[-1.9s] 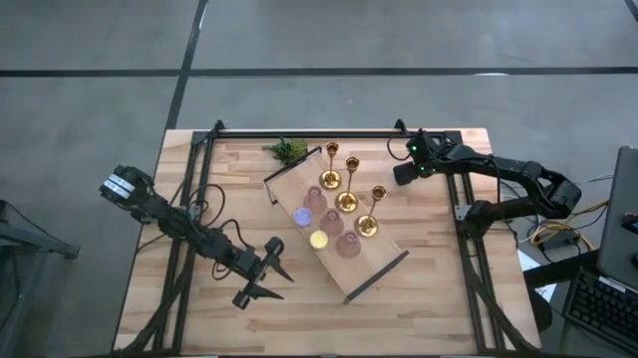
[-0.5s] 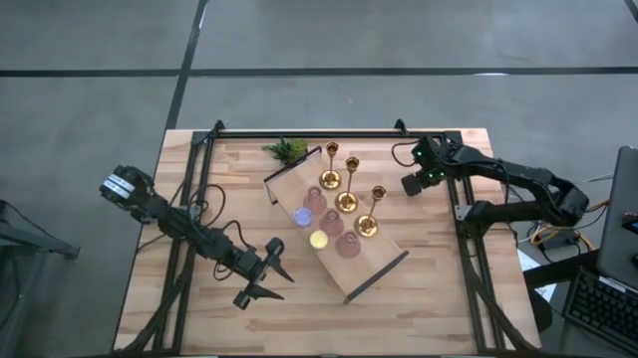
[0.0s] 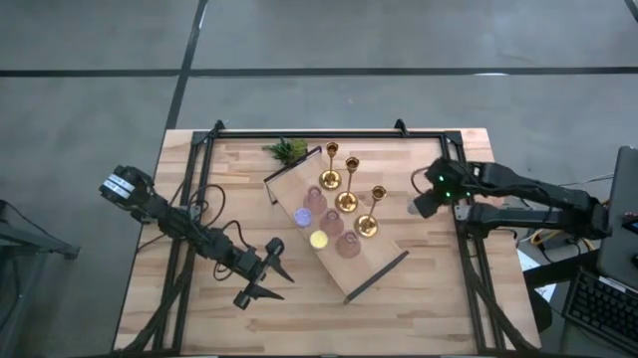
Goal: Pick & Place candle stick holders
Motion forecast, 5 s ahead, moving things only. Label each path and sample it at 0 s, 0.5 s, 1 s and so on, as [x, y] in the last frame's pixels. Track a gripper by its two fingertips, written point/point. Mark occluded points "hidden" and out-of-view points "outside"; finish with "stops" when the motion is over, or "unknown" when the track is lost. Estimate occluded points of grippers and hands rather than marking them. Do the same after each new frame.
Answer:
blue candle: [417, 206] [412, 230] [398, 246] [384, 263] [362, 271] [351, 271] [349, 271] stops
robot's right gripper: [422, 199]/[422, 199] [417, 222]/[417, 222] [408, 234]/[408, 234] [390, 253]/[390, 253] [361, 262]/[361, 262] [353, 262]/[353, 262] [352, 262]/[353, 262] [350, 263]/[350, 263] [347, 259]/[348, 258] [352, 268]/[353, 260] [360, 275]/[360, 275]

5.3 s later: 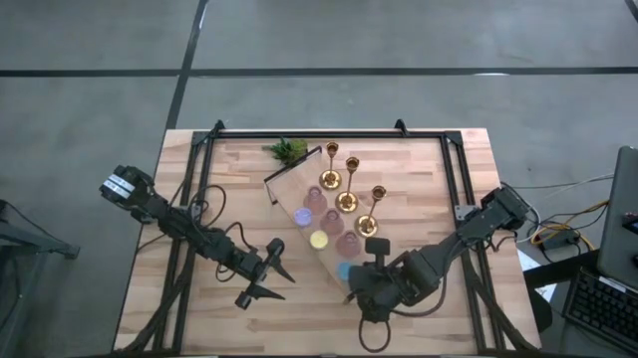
robot's left gripper: [295, 283]/[286, 299] [295, 283]/[286, 299] [295, 283]/[286, 299] [295, 283]/[286, 299] [295, 283]/[286, 299] [297, 279]/[288, 295] [297, 276]/[289, 293] [270, 247]/[264, 264] [261, 221]/[257, 236] [252, 217]/[248, 232] [252, 216]/[249, 230]
robot's right gripper: [358, 276]/[358, 276] [352, 276]/[352, 276] [352, 276]/[352, 276] [373, 310]/[373, 310] [407, 276]/[407, 276] [424, 275]/[420, 268] [419, 261]/[412, 237] [426, 250]/[419, 225] [432, 238]/[426, 216] [426, 215]/[426, 195] [419, 234]/[418, 212]

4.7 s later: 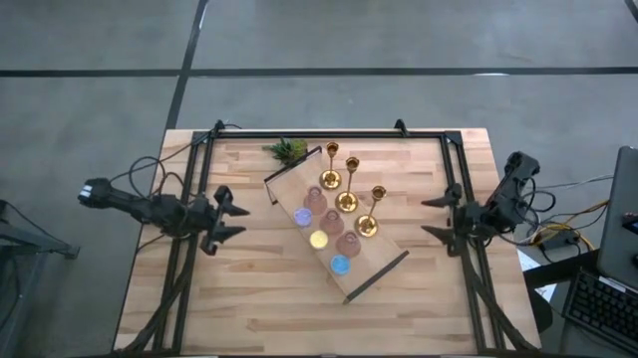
robot's right gripper: [422, 225]/[421, 203] [420, 236]/[418, 214] [416, 241]/[414, 219] [422, 257]/[415, 233] [412, 243]/[411, 220] [415, 252]/[411, 229] [420, 258]/[414, 234] [425, 257]/[417, 233] [419, 253]/[413, 229] [406, 232]/[405, 209] [407, 229]/[403, 205]

